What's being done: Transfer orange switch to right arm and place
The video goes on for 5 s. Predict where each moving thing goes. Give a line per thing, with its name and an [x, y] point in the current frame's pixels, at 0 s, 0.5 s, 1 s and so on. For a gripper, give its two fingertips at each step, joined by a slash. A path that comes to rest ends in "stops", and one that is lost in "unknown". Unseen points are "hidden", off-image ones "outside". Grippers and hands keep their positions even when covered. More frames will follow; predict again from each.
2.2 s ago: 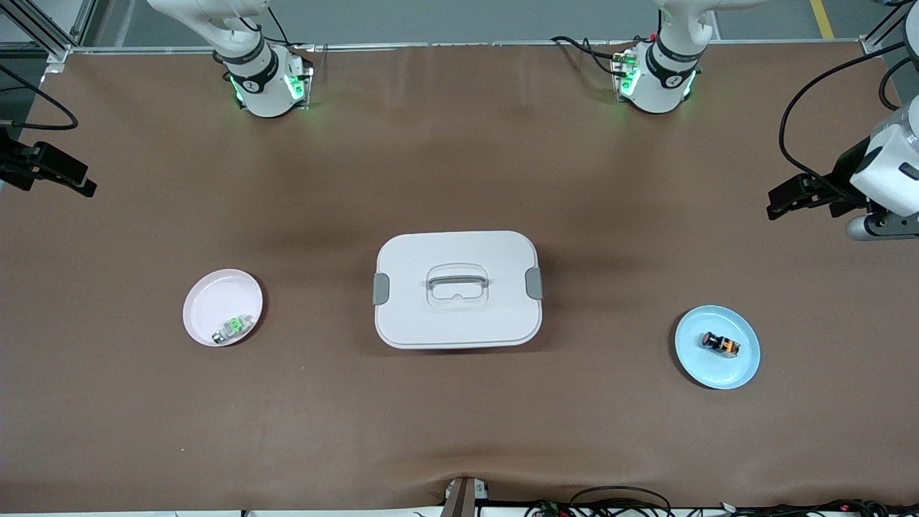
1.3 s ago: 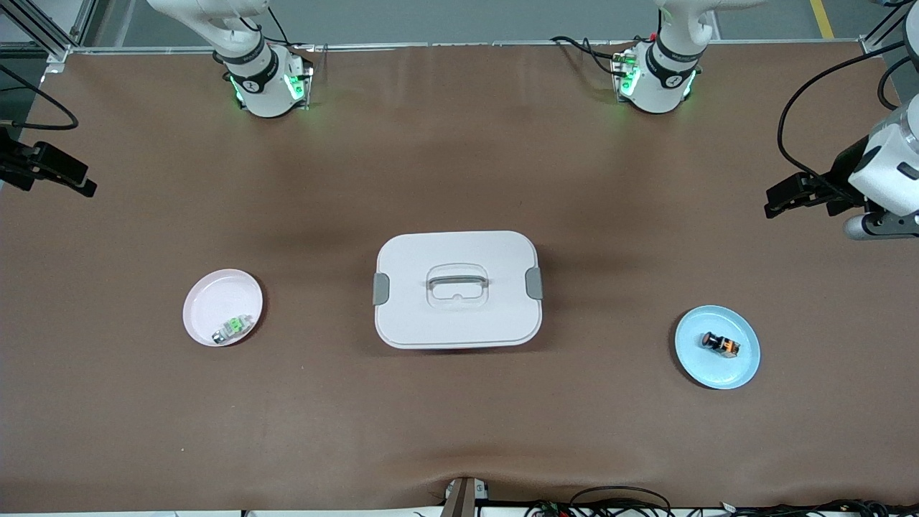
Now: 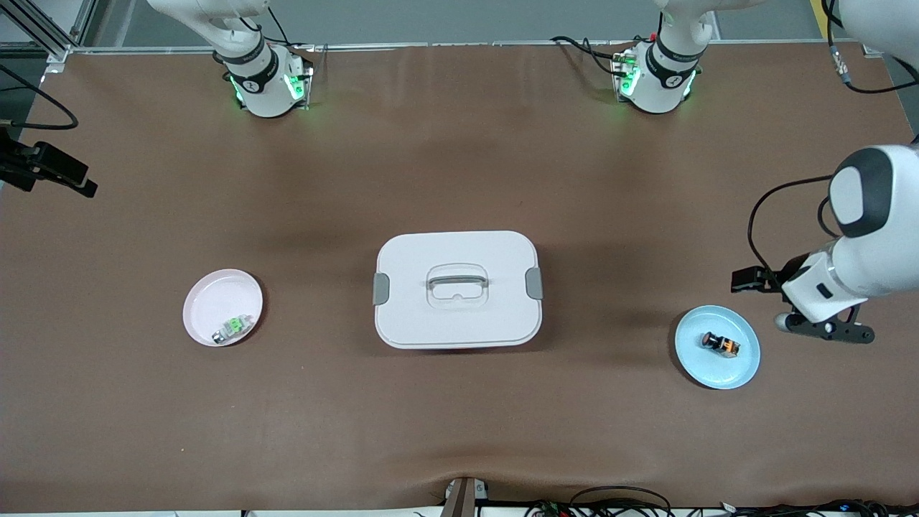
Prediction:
orange and black switch: [721, 345] [721, 345] [721, 345] [721, 345] [721, 345] [721, 345] [721, 345] [721, 345] [722, 344] [729, 340] [743, 329]
robot's left gripper: [735, 289]/[782, 297] [741, 314]/[785, 328] [721, 332]/[761, 343] [717, 340]/[758, 350] [712, 349]/[752, 361] [703, 344]/[742, 356] [701, 339]/[738, 352] [702, 340]/[737, 352] [705, 342]/[733, 351] [717, 340]/[747, 347] [736, 330]/[769, 329]

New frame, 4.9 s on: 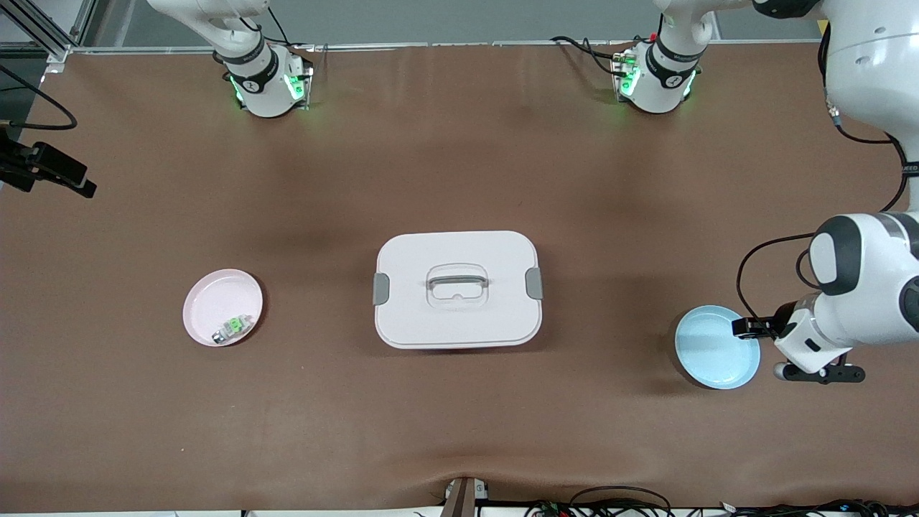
orange and black switch: [745, 330] [733, 325] [694, 300] [626, 265] [561, 237] [508, 222] [461, 205] [414, 189] [396, 182] stops
robot's left gripper: [736, 332]/[770, 332] [725, 329]/[752, 315] [684, 321]/[696, 290] [617, 293]/[621, 255] [550, 258]/[555, 218] [486, 254]/[487, 213] [414, 224]/[415, 185] [388, 207]/[390, 169] stops
robot's right gripper: [33, 186]/[91, 192] [30, 186]/[88, 192] [72, 216]/[124, 222] [95, 223]/[144, 227] [165, 220]/[201, 217] [232, 188]/[262, 180] [319, 174]/[354, 167] [344, 171]/[387, 159] [355, 175]/[400, 162] [370, 183]/[413, 172] [372, 182]/[415, 171]

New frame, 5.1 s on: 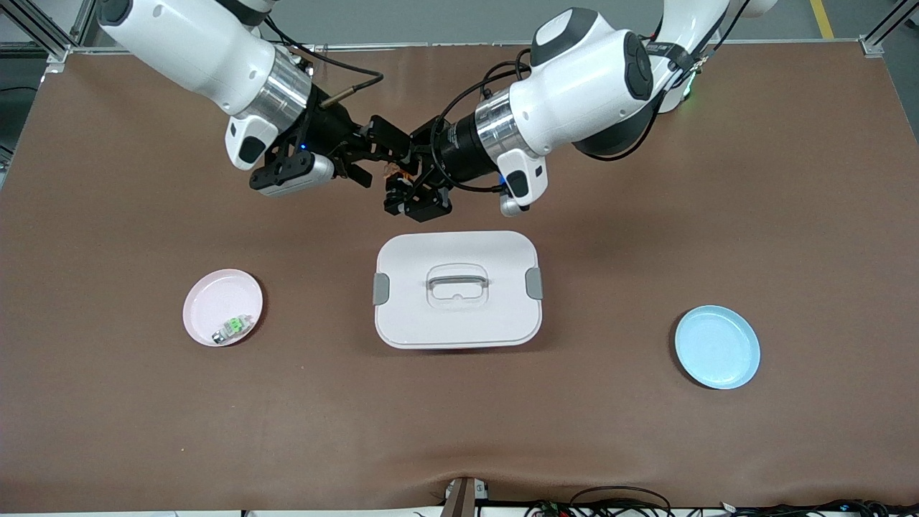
orange and black switch: [396, 182] [396, 182] [396, 182] [395, 186] [382, 204] [341, 226] [286, 254] [230, 281] [186, 292] [175, 295] [190, 295]
robot's left gripper: [388, 208]/[391, 169] [388, 208]/[391, 169] [388, 208]/[390, 169] [388, 209]/[390, 169] [396, 218]/[396, 165] [419, 228]/[420, 175] [467, 254]/[471, 205] [544, 273]/[557, 233] [611, 253]/[641, 233] [668, 248]/[711, 247] [726, 235]/[775, 232]
robot's right gripper: [373, 182]/[416, 171] [386, 186]/[422, 177] [399, 185]/[419, 180] [399, 185]/[419, 179] [393, 191]/[413, 183] [331, 227]/[351, 213] [251, 263]/[267, 245] [208, 291]/[220, 272] [174, 310]/[183, 293] [149, 305]/[156, 288] [177, 308]/[183, 291]

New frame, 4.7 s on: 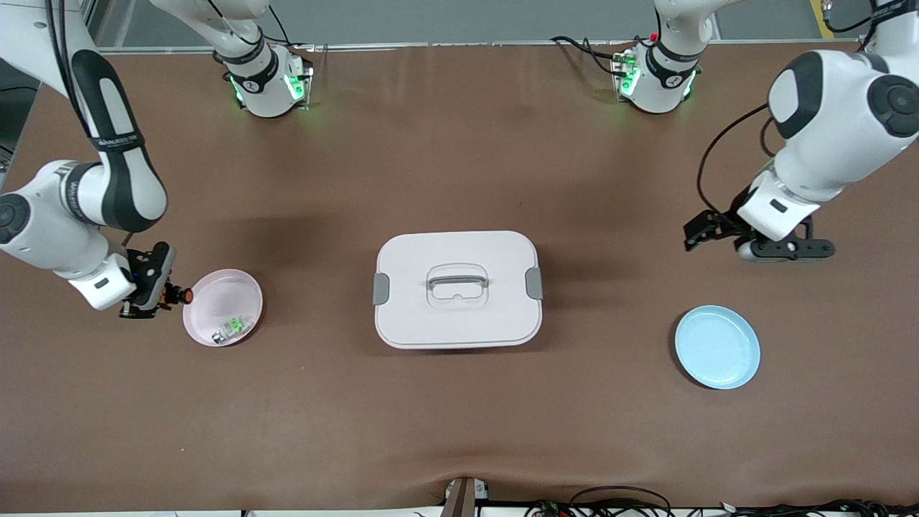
orange and black switch: [177, 296] [198, 295] [215, 294] [217, 297] stops
robot's left gripper: [688, 247]/[734, 247] [749, 234]/[799, 230] [791, 224]/[845, 218] [800, 223]/[856, 217] [774, 226]/[831, 223] [792, 220]/[852, 216] [804, 203]/[864, 199] [800, 197]/[859, 193] [796, 193]/[855, 188] stops
robot's right gripper: [164, 308]/[170, 291] [187, 309]/[192, 293] [205, 307]/[210, 291] [207, 307]/[212, 291] [207, 310]/[213, 295] [209, 311]/[215, 296] [207, 316]/[219, 286] [211, 315]/[225, 279] [195, 307]/[216, 271] [144, 288]/[173, 251] [100, 280]/[144, 255]

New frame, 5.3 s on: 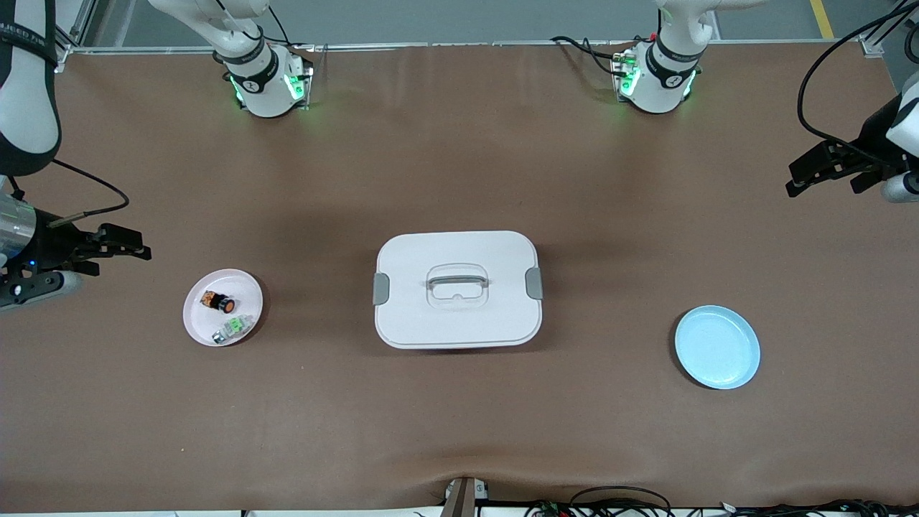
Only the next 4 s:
robot's right gripper: [99, 270]/[147, 255] [61, 260]/[116, 258] [40, 252]/[98, 252] [28, 196]/[87, 196] [33, 175]/[88, 175] stops

